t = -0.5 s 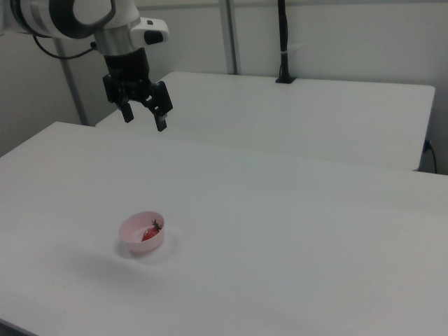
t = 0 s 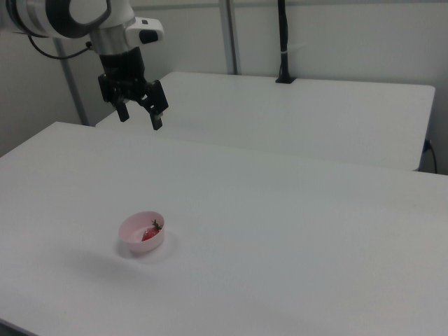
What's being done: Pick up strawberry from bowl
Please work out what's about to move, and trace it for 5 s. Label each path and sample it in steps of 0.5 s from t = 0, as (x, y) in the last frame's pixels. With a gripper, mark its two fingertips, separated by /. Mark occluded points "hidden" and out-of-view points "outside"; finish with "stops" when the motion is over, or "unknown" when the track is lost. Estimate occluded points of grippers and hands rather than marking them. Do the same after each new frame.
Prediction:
red strawberry: (151, 233) (151, 233) (151, 233) (151, 233) (151, 233) (150, 233) (147, 233) (144, 234) (142, 233) stops
pink bowl: (142, 232) (142, 232) (142, 232) (142, 232) (142, 232) (141, 232) (138, 233) (134, 234) stops
gripper: (158, 128)/(128, 121) (158, 128)/(128, 121) (159, 137)/(124, 134) (158, 180)/(124, 178) (154, 215)/(132, 207) (154, 230)/(136, 221) (158, 236)/(137, 227) (153, 232)/(132, 223) (147, 226)/(127, 218) (143, 229)/(128, 222) (147, 235)/(128, 228)

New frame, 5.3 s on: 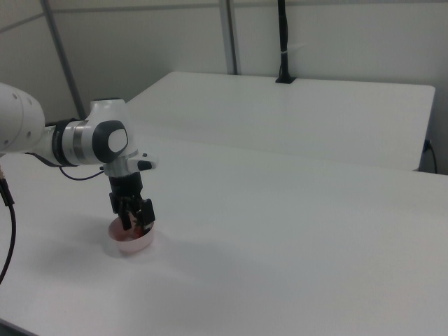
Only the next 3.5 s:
red strawberry: (139, 230) (135, 229) (142, 221) (154, 211) (233, 248) (281, 269) (297, 272) (309, 273)
gripper: (148, 236)/(129, 229) (144, 238)/(135, 235) (143, 228)/(134, 224) (154, 210)/(142, 208) (216, 259)/(201, 254) (233, 272)/(208, 264) (231, 234)/(202, 223) (200, 158)/(174, 146)

